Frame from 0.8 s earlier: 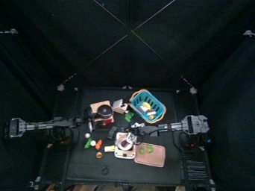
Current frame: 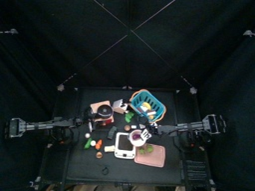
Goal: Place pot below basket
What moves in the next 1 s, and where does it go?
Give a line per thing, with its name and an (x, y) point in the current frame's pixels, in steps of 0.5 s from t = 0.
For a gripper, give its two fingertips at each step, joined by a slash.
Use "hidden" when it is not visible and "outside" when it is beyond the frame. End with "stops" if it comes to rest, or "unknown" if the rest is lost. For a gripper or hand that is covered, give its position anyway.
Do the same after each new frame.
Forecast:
white pot: (137, 138) (149, 136) (150, 133)
purple toy eggplant: (137, 137) (149, 133) (149, 132)
white slotted spatula: (144, 136) (156, 134) (156, 131)
robot's right gripper: (144, 133)/(146, 132) (153, 133)/(156, 132) (153, 129)/(155, 128)

